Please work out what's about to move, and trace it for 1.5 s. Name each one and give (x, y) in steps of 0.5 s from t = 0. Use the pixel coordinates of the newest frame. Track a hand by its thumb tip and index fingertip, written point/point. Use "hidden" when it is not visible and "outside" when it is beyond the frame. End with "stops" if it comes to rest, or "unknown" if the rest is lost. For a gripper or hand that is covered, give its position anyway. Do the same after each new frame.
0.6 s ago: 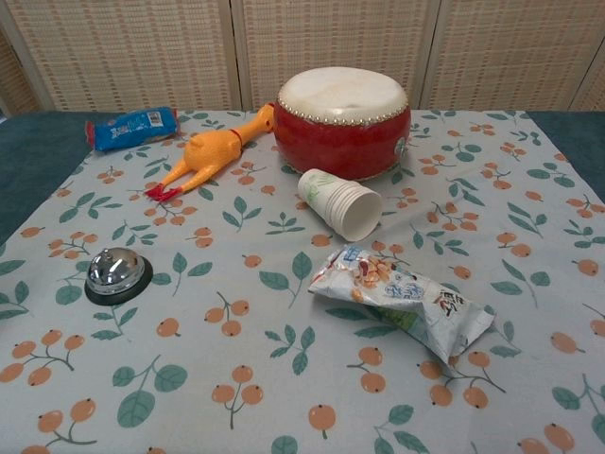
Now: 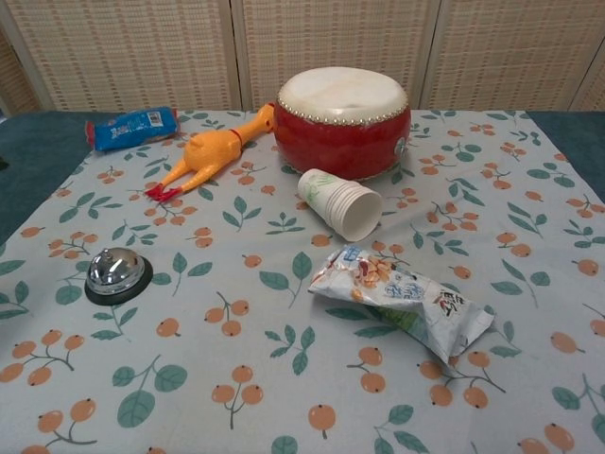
robot hand: outside (74, 235)/(124, 181) (136, 259)/(176, 212) (147, 264)/(181, 218)

